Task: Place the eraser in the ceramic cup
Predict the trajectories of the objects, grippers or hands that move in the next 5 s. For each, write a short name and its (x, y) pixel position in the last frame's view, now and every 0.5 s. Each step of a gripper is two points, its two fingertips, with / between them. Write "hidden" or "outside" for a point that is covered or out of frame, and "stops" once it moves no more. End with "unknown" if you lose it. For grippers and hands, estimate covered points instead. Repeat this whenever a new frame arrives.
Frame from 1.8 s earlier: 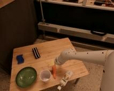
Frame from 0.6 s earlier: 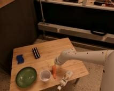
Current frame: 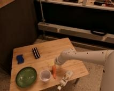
robot's right gripper: (48, 66)/(58, 64) (48, 65)/(58, 63) (40, 59)/(50, 56) (31, 55)/(41, 50) (29, 53)/(38, 48) (30, 53)/(39, 48) (28, 51)/(37, 46) (30, 53)/(39, 48) (30, 53)/(39, 49) (31, 51)/(40, 49) (32, 50)/(41, 48)

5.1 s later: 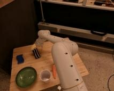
black eraser with white stripes: (36, 53) (36, 53) (36, 53) (36, 53) (35, 54) (34, 54) (36, 54) (39, 54) (45, 54) (46, 57) (45, 61)
robot's right gripper: (31, 50)/(40, 48) (31, 52)/(40, 49) (31, 52)/(39, 50) (30, 54)/(39, 51) (29, 55)/(36, 51) (31, 55)/(34, 53) (34, 54)/(36, 53) (39, 53)/(41, 52) (45, 53)/(47, 52) (47, 58)/(48, 56) (45, 60)/(45, 58)

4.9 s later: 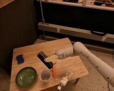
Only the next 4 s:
black eraser with white stripes: (45, 60) (43, 65) (42, 68) (42, 70) (41, 71) (41, 72) (41, 72) (41, 72) (42, 73)
robot's right gripper: (45, 60)/(45, 58) (43, 65)/(43, 62) (42, 68)/(42, 65) (41, 70)/(40, 68) (41, 71)/(40, 69) (41, 71)/(40, 69) (41, 72)/(40, 69) (41, 73)/(40, 70) (44, 75)/(39, 68)

